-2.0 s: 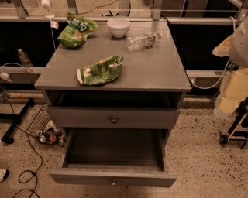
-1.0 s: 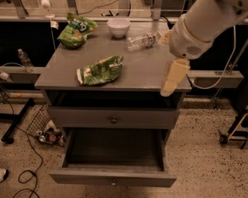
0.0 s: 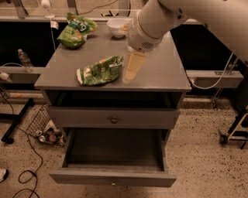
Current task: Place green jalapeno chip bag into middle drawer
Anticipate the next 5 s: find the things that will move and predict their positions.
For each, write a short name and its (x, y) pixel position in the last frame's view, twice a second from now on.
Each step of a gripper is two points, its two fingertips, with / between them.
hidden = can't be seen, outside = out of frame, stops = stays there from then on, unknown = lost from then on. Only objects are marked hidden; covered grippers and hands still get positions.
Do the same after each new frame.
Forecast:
green jalapeno chip bag: (100, 71) (100, 71) (100, 71) (101, 71) (101, 71) (105, 71) (112, 70) (111, 74) (112, 77) (114, 96) (113, 118)
robot gripper: (126, 81)/(119, 31) (125, 82)/(117, 35) (123, 83)/(115, 39) (122, 81)/(114, 45) (119, 74)/(115, 54) (119, 68)/(118, 59) (126, 61)/(124, 53) (127, 65)/(125, 56) (127, 68)/(126, 58) (129, 89)/(128, 80) (128, 113)/(127, 104)

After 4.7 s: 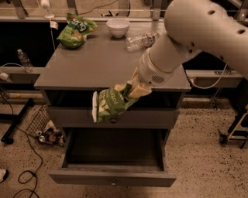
green jalapeno chip bag: (114, 102) (113, 126) (115, 138) (119, 144) (122, 148) (122, 150) (117, 150) (114, 150) (114, 151) (117, 155) (119, 159)
robot gripper: (130, 96)/(128, 87) (127, 121)/(127, 113) (128, 135)/(129, 128) (132, 142)/(132, 135) (134, 148)/(134, 141) (133, 151)/(134, 145) (128, 151)/(129, 145) (125, 152)/(126, 146) (125, 153)/(126, 146) (122, 156)/(127, 145) (121, 166)/(133, 139)

